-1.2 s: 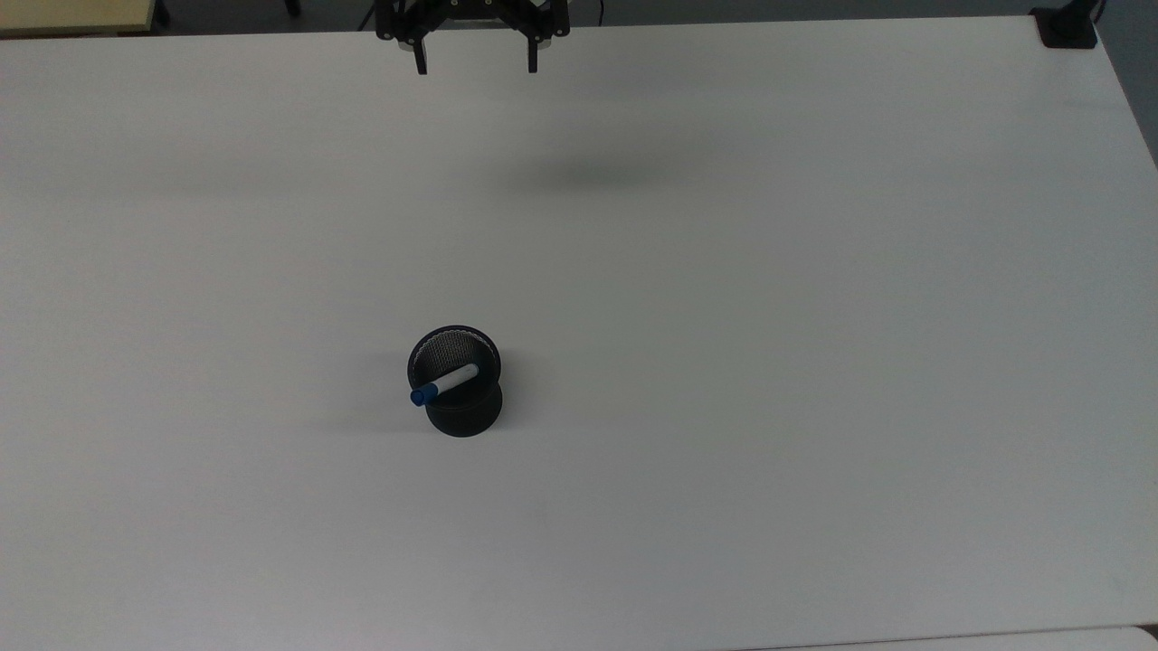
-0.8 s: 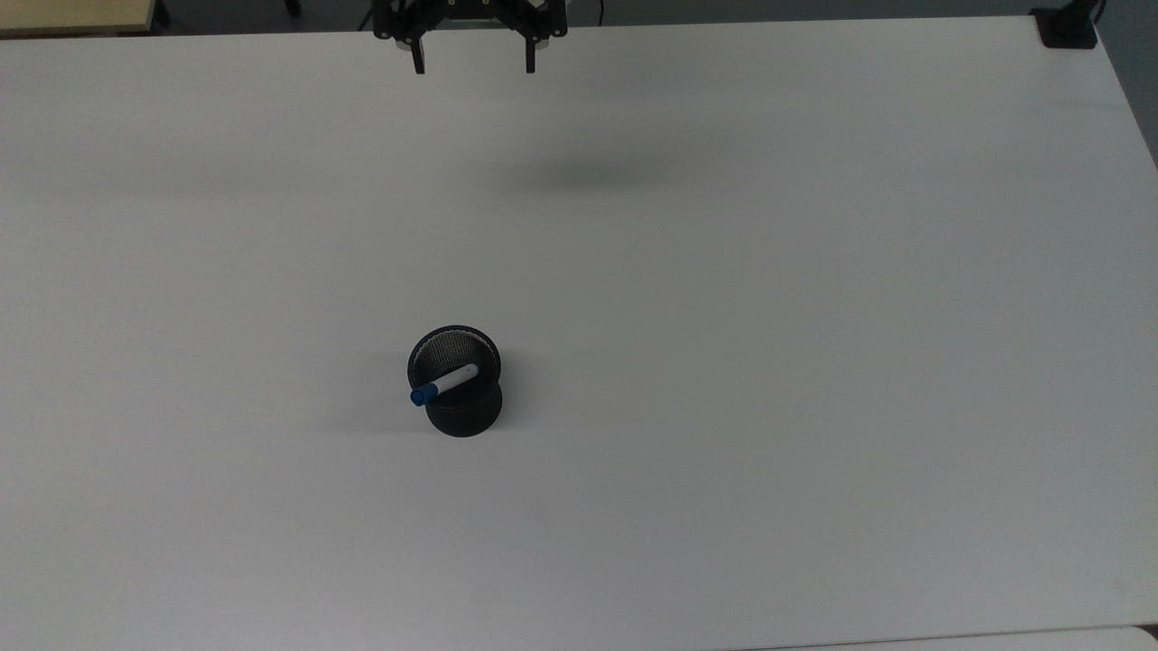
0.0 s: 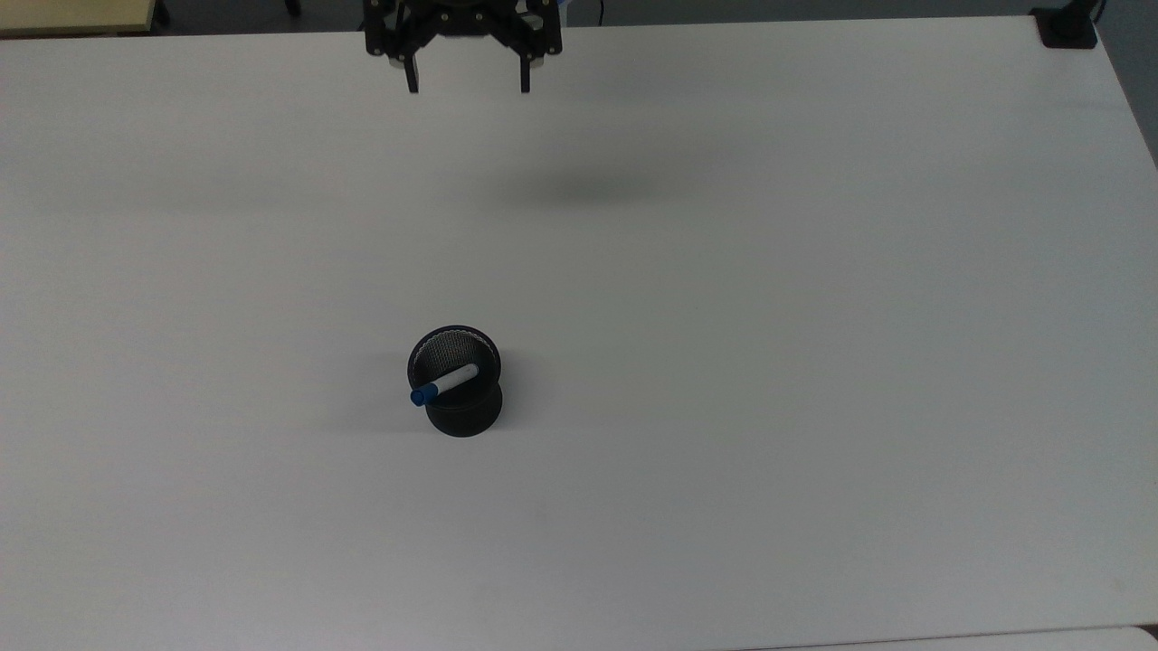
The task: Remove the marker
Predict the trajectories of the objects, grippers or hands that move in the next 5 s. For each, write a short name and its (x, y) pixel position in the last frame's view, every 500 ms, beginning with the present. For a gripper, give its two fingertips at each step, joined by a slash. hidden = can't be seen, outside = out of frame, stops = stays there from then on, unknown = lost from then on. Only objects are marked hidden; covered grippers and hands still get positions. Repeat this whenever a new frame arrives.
white marker with blue cap: (445, 383) (445, 383) (445, 383) (445, 383) (440, 380) (417, 362) (415, 327) (475, 304) (545, 316) (575, 333) (548, 345)
black mesh pen cup: (456, 380) (456, 380) (456, 380) (456, 380) (449, 378) (432, 373) stops
gripper: (419, 84)/(521, 84) (406, 200)/(506, 207) (380, 321)/(472, 338) (377, 378)/(454, 400) (403, 398)/(433, 406) (410, 402)/(426, 406) (376, 358)/(394, 364) (463, 335)/(481, 339) (533, 354)/(549, 358) (560, 366)/(577, 369) (567, 347)/(645, 360)

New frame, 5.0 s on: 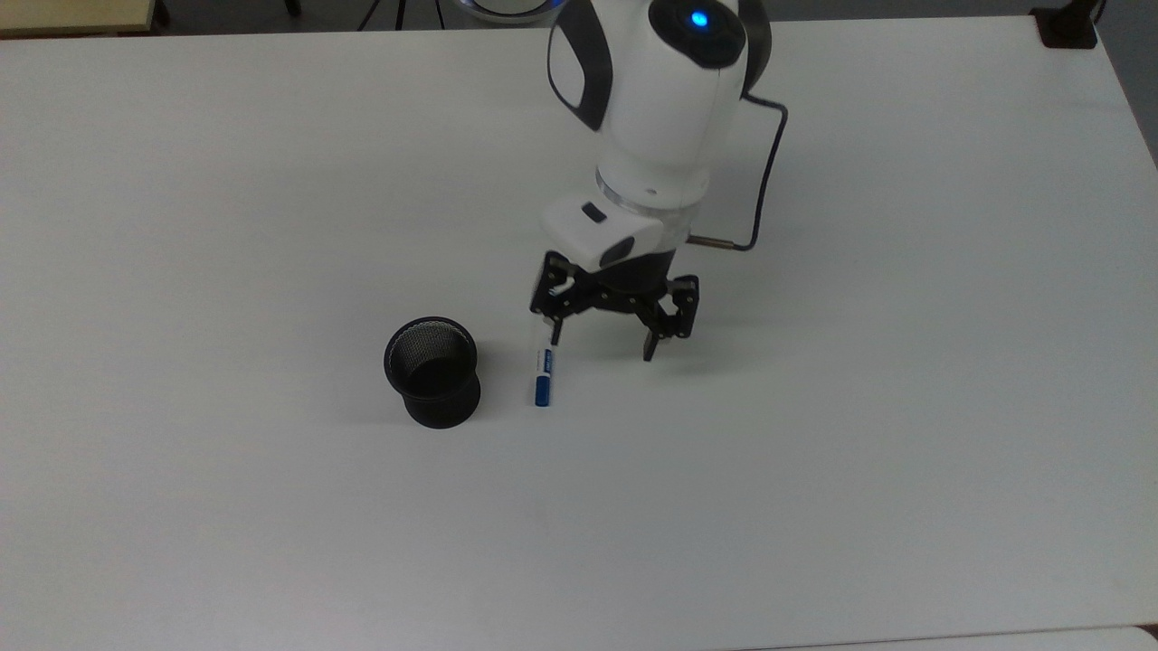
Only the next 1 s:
gripper: (564, 344)/(644, 358) (506, 217)/(598, 238) (436, 79)/(536, 82)

